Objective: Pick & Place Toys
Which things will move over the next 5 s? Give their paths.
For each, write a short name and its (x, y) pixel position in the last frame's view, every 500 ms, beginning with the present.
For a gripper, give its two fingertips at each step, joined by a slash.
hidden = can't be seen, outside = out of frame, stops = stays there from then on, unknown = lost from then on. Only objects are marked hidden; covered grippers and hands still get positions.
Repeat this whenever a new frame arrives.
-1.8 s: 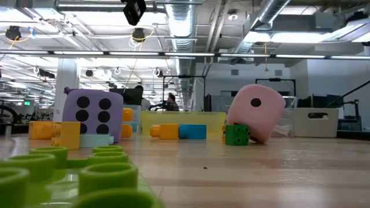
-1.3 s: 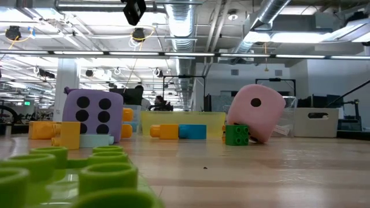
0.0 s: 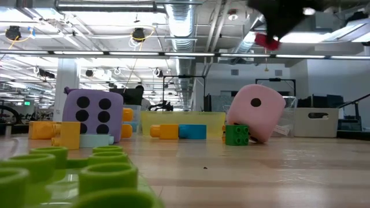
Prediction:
red toy block: (267, 41) (288, 74) hidden hidden hidden hidden hidden hidden hidden hidden hidden
robot's left gripper: outside outside (155, 1)/(155, 1) outside (224, 28)/(223, 2) outside outside outside outside stops
robot's right gripper: (268, 44)/(275, 43) (287, 78)/(295, 77) (279, 85)/(298, 84) (269, 43)/(283, 55) (277, 38)/(290, 57) outside/(314, 40) outside outside outside outside outside

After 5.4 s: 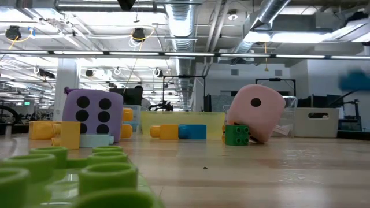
blue toy block: (357, 81) (328, 63) (306, 51) (311, 67) (306, 75) hidden hidden hidden hidden hidden hidden
robot's right gripper: outside outside (296, 50)/(303, 51) (307, 62)/(314, 62) (301, 83)/(310, 83) (285, 83)/(301, 87) (292, 83)/(304, 91) (335, 98)/(347, 108) outside outside outside

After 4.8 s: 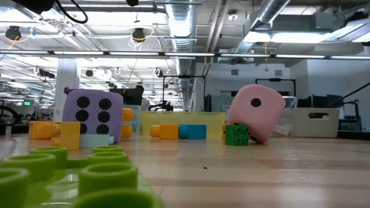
orange toy block: hidden hidden hidden hidden hidden hidden hidden hidden (305, 49) (307, 89) hidden
robot's right gripper: outside outside outside outside outside outside outside outside (296, 49)/(307, 51) (300, 70)/(310, 69) (278, 75)/(292, 75)

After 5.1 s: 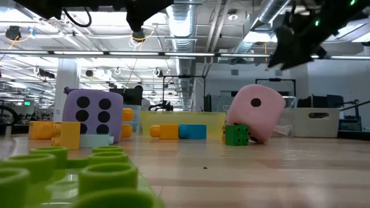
dark green toy block: (236, 135) (236, 135) (236, 135) (235, 135) (232, 135) (203, 135) (165, 135) (157, 135) (148, 135) (150, 135) (153, 135)
pink plush die: (256, 113) (258, 116) (260, 119) stops
small yellow toy block: (231, 133) (230, 133) (230, 133) (229, 133) (227, 133) hidden (217, 134) stops
robot's left gripper: outside (155, 24)/(157, 6) (149, 31)/(155, 11) (150, 31)/(155, 7) (152, 33)/(158, 12) (151, 33)/(157, 12) (154, 42)/(160, 21) (155, 53)/(162, 32) stops
robot's right gripper: (268, 67)/(280, 69) (260, 48)/(266, 59) (238, 99)/(249, 98) (235, 94)/(236, 95) (242, 136)/(240, 127) (240, 122)/(230, 118) (205, 109)/(211, 110) (167, 134)/(177, 137) (145, 135)/(158, 138) (136, 137)/(151, 140) (146, 145)/(156, 148)

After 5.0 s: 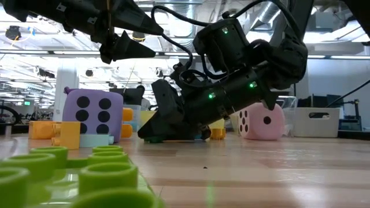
dark green toy block: (153, 135) (163, 123) (215, 97) (276, 66) (287, 80) hidden hidden hidden hidden hidden hidden
robot's left gripper: (155, 53)/(162, 32) (155, 37)/(161, 18) (133, 19)/outside (137, 27)/(142, 8) (137, 28)/(143, 11) (137, 29)/(143, 10) (138, 30)/(143, 9) (145, 35)/(151, 15) (154, 36)/(160, 17) (156, 43)/(163, 27) (156, 43)/(163, 27)
robot's right gripper: (146, 145)/(156, 148) (149, 134)/(156, 137) (202, 81)/(208, 81) (268, 71)/(275, 69) (287, 81)/(295, 77) (291, 100)/(302, 95) (277, 100)/(289, 94) (253, 71)/(264, 73) (229, 90)/(240, 93) (210, 129)/(224, 128) (202, 137)/(219, 138)

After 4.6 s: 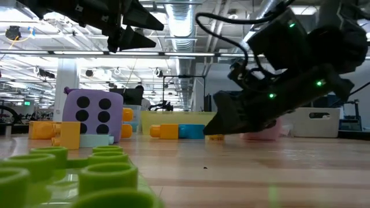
pink plush die: (260, 121) (261, 121) (263, 121) (265, 120) (267, 117) (267, 114) (263, 120) stops
robot's left gripper: (156, 44)/(163, 28) (156, 43)/(163, 27) (156, 44)/(163, 27) (156, 44)/(163, 27) (156, 44)/(163, 27) (156, 44)/(163, 28) (156, 44)/(163, 28) (157, 41)/(163, 31) (153, 29)/(160, 19) (151, 27)/(158, 16) (151, 28)/(158, 16)
robot's right gripper: (205, 133)/(221, 133) (203, 138)/(220, 140) (211, 144)/(229, 145) (215, 142)/(234, 143) (215, 138)/(234, 137) (209, 125)/(227, 123) (203, 134)/(223, 138) (166, 97)/(182, 102) (210, 100)/(216, 100) (229, 105)/(232, 104) (250, 102)/(251, 102)

